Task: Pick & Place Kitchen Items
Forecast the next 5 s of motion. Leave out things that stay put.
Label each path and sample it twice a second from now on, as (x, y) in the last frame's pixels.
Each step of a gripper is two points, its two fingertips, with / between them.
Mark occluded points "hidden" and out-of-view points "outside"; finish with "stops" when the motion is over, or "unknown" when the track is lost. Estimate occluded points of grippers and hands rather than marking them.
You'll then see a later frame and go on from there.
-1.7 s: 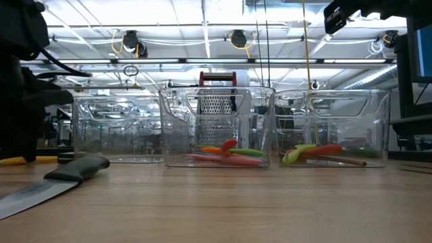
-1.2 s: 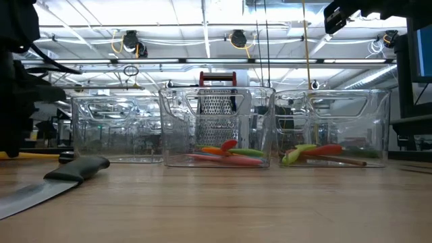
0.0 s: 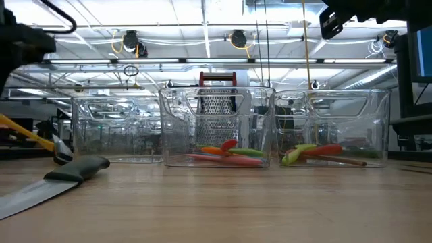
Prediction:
yellow spatula: (22, 131) (15, 139) (18, 130) (20, 112) (23, 106) (45, 74) (71, 36) (159, 2) hidden hidden hidden
black and silver utensil: (63, 151) (56, 153) (52, 154) (61, 156) (62, 160) stops
robot's left gripper: outside outside outside outside outside outside (44, 25)/(49, 22) outside outside outside outside

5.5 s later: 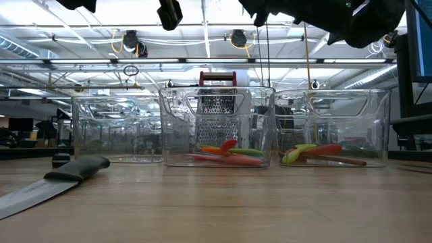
yellow spatula: hidden hidden hidden hidden hidden (220, 18) (236, 57) (224, 73) (219, 95) (221, 104) (219, 109)
robot's left gripper: outside outside outside outside outside (202, 15)/(201, 3) (185, 34)/(187, 26) (179, 37)/(180, 30) stops
robot's right gripper: outside outside outside outside outside (219, 11)/(219, 12) (231, 58)/(231, 59) (224, 75)/(224, 76) (216, 97)/(217, 98) (218, 100)/(220, 104) (218, 105)/(219, 107)

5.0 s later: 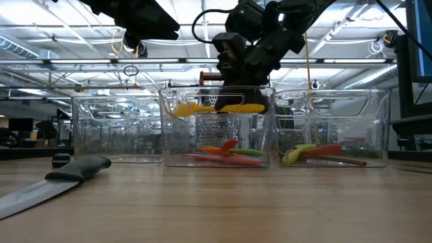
yellow spatula: (219, 109) (229, 111) (229, 115) (229, 129) (233, 151) stops
robot's left gripper: (177, 36)/(178, 28) (177, 37)/(177, 29) (177, 37)/(177, 29) (176, 37)/(177, 28) (169, 30)/(168, 20) (114, 25)/(111, 5) (77, 11)/outside (75, 35)/(73, 13) (79, 37)/(79, 16) (81, 37)/(80, 17) (39, 41)/(40, 18)
robot's right gripper: (218, 105)/(219, 107) (228, 108)/(229, 109) (229, 113)/(230, 114) (227, 122)/(230, 125) (222, 104)/(229, 111) (252, 26)/(252, 26) outside outside outside outside outside

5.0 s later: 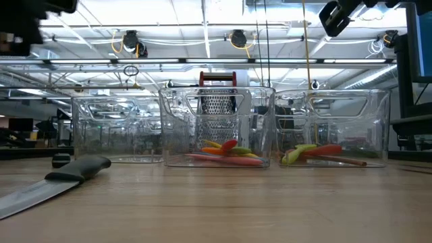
serrated knife with dark handle: hidden hidden hidden hidden hidden hidden hidden hidden (13, 17) hidden (149, 37)
robot's left gripper: (39, 41)/(40, 18) outside outside outside outside outside outside outside outside outside (151, 36)/(153, 34)

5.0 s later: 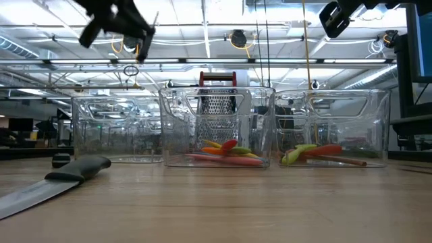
serrated knife with dark handle: (149, 37) (136, 89) (127, 126) (125, 138) (124, 146) (124, 155) stops
robot's left gripper: (151, 36)/(153, 34) (149, 89)/(151, 88) (137, 117)/(139, 117) (135, 135)/(137, 135) (139, 143)/(141, 142) (139, 143)/(148, 141) (144, 85)/(153, 78) (127, 38)/(130, 24) (105, 35)/(103, 26) (93, 33)/(88, 24) (88, 35)/(81, 27)

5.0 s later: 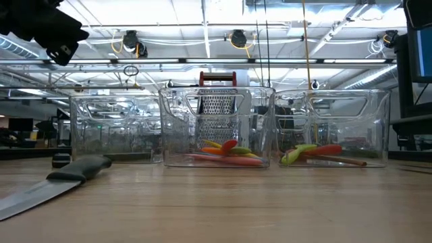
robot's left gripper: (88, 35)/(81, 27) (85, 35)/(77, 27) (84, 37)/(77, 29) (83, 36)/(75, 28) (81, 38)/(74, 29) (82, 37)/(74, 29) (81, 38)/(73, 29) (75, 39)/(65, 31) (73, 42)/(64, 33) (74, 41)/(65, 31) (75, 28)/(66, 17)

